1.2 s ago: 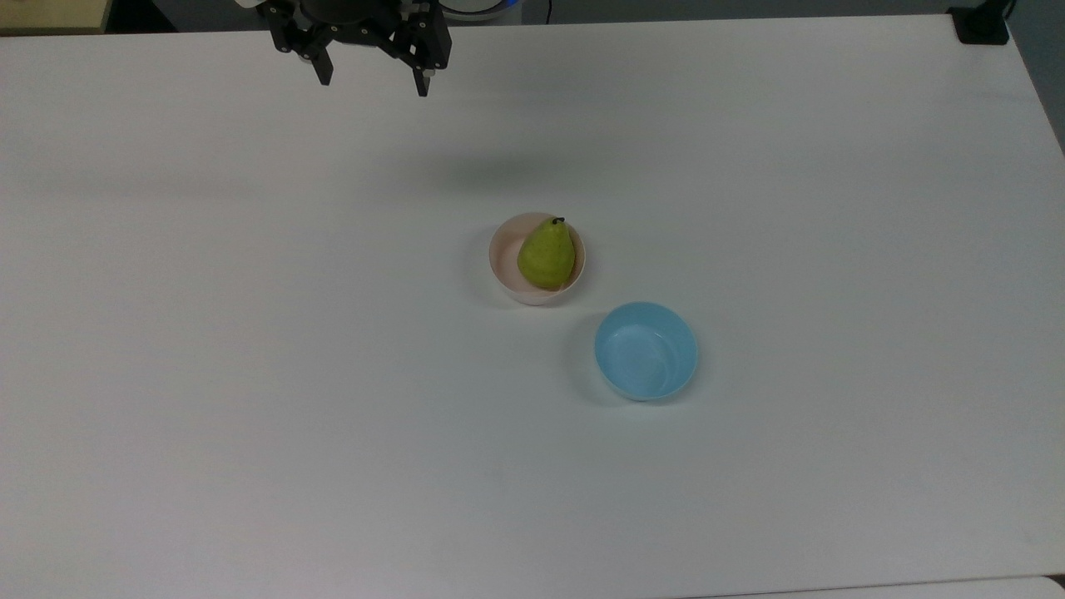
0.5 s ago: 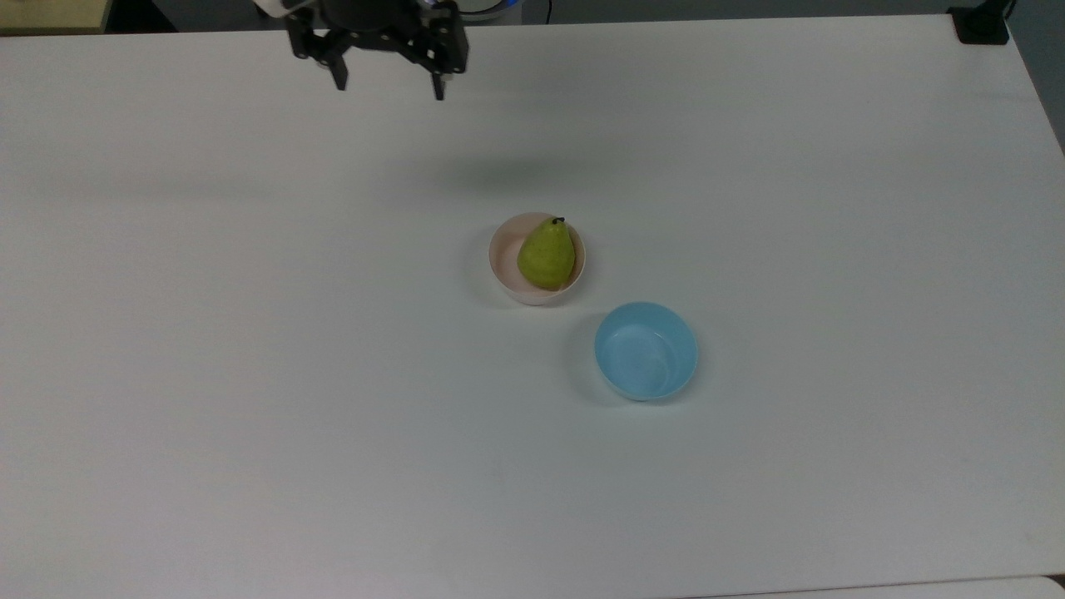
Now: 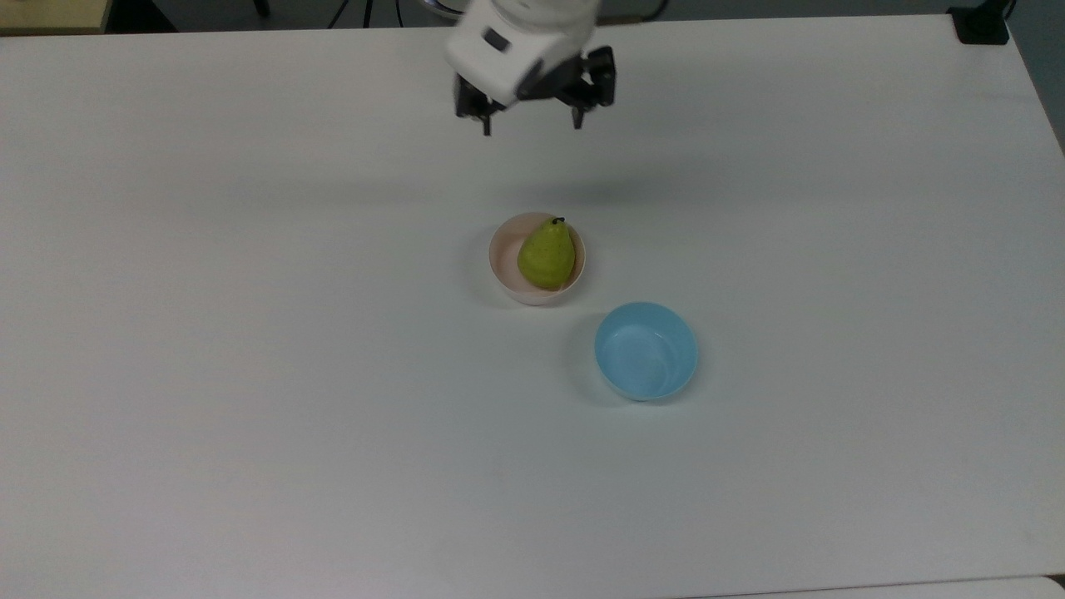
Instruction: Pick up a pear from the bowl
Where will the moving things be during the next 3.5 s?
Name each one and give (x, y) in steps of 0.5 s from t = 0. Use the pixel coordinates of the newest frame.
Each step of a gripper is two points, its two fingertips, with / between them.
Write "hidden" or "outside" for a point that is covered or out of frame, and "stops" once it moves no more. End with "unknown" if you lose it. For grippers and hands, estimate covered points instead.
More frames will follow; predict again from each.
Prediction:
green pear: (548, 255) (548, 255) (547, 255) (539, 256) (543, 252) (503, 230) (437, 228) (411, 266)
black robot gripper: (488, 135)/(577, 128) (497, 210)/(579, 203) (501, 247)/(577, 240) (506, 261)/(574, 256) (512, 256)/(574, 249) (469, 233)/(535, 226) (403, 231)/(471, 226) (380, 266)/(442, 261)

